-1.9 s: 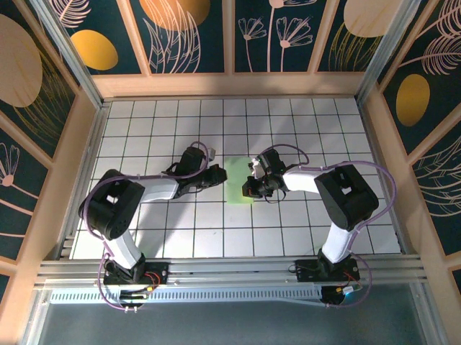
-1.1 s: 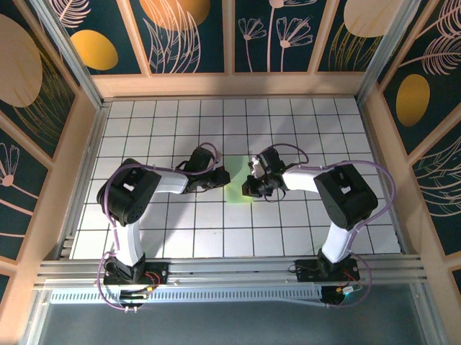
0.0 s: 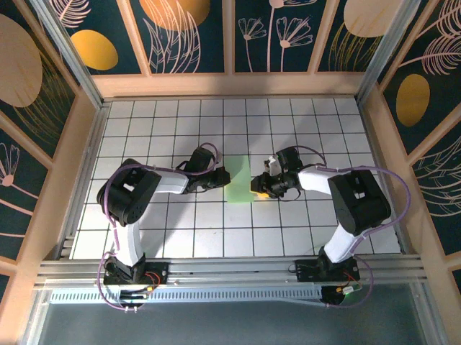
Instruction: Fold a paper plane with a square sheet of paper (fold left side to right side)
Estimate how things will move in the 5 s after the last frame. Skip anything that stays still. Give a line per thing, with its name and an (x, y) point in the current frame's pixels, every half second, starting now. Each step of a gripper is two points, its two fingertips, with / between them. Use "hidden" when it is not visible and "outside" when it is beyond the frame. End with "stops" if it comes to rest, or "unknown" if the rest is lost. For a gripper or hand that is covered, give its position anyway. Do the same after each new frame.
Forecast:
robot's left gripper: (229, 180)/(229, 180) (229, 180)/(229, 180) (229, 180)/(229, 180) (229, 180)/(229, 180) (225, 176)/(228, 176) (230, 182)/(238, 185) (247, 193)/(259, 203) (242, 192)/(253, 200) (245, 196)/(246, 196) (244, 189)/(244, 190) (249, 189)/(249, 189)
robot's right gripper: (250, 190)/(257, 193) (246, 191)/(252, 194) (243, 186)/(249, 189) (243, 176)/(248, 179) (247, 176)/(248, 176) (248, 177)/(248, 177) (248, 176)/(248, 176) (248, 176)/(248, 176) (249, 176)/(251, 177) (264, 162)/(268, 164) (258, 188)/(258, 188)

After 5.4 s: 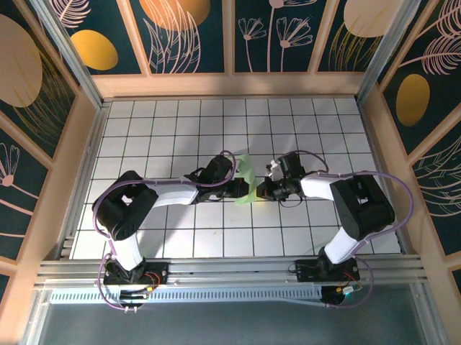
robot's left gripper: (248, 189)/(248, 189) (241, 188)/(241, 188) (234, 189)/(235, 189) (233, 184)/(234, 184) stops
robot's right gripper: (255, 195)/(256, 195) (256, 197)/(256, 197) (255, 197)/(255, 197) (255, 197)/(255, 197) (255, 197)/(255, 197) (254, 197)/(254, 197) (254, 197)/(254, 197) (254, 197)/(254, 197) (254, 197)/(254, 197) (254, 190)/(254, 190) (239, 183)/(239, 183)

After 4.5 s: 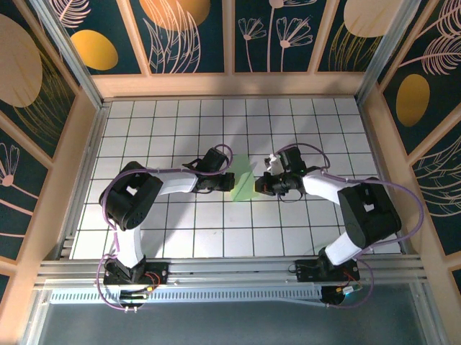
robot's left gripper: (231, 184)/(231, 184) (231, 184)/(232, 184) (231, 184)/(232, 184) (231, 184)/(232, 184) (230, 185)/(232, 185) (230, 181)/(230, 181) (237, 192)/(237, 192) (237, 198)/(237, 198) stops
robot's right gripper: (254, 190)/(254, 190) (239, 182)/(239, 182) (240, 183)/(240, 183) (241, 185)/(241, 185) stops

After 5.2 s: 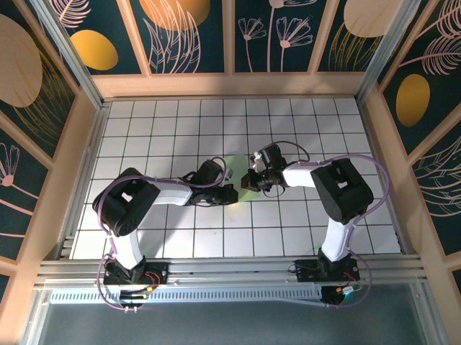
robot's left gripper: (238, 200)/(238, 200) (237, 200)/(237, 200) (236, 200)/(236, 200) (236, 201)/(236, 201) (236, 201)/(236, 201) (236, 200)/(237, 200) (239, 188)/(239, 188) (238, 193)/(238, 193) stops
robot's right gripper: (242, 187)/(242, 187) (242, 187)/(242, 187) (242, 187)/(242, 187) (242, 186)/(242, 186) (241, 186)/(241, 186) (241, 186)/(241, 186) (241, 186)/(241, 186) (241, 186)/(241, 186) (241, 186)/(241, 186) (245, 183)/(245, 183) (259, 169)/(259, 169)

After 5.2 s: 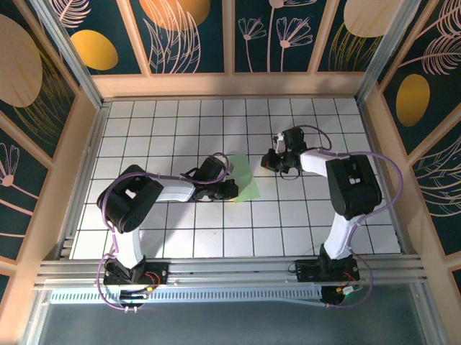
robot's right gripper: (261, 165)/(261, 165) (244, 179)/(244, 179) (253, 169)/(253, 169) (246, 171)/(246, 171) (240, 184)/(240, 184) stops

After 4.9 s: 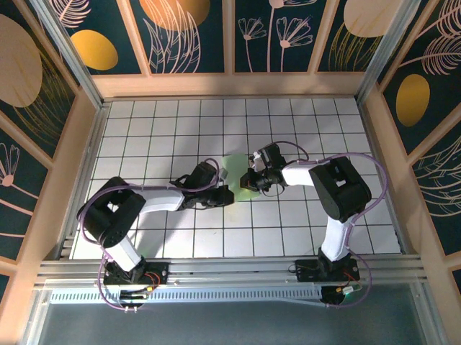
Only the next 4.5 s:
robot's left gripper: (233, 200)/(234, 200) (236, 191)/(236, 191) (234, 193)/(234, 193) (234, 192)/(234, 192) (237, 189)/(237, 189) (243, 187)/(243, 187) (242, 191)/(242, 191) (241, 193)/(241, 193) (235, 201)/(235, 201) (229, 188)/(230, 187)
robot's right gripper: (240, 187)/(240, 187) (240, 187)/(240, 187) (240, 187)/(241, 187) (241, 179)/(242, 179) (244, 180)/(244, 180) (244, 180)/(244, 180) (244, 180)/(244, 180) (244, 180)/(244, 180) (244, 180)/(244, 180) (242, 174)/(245, 175)

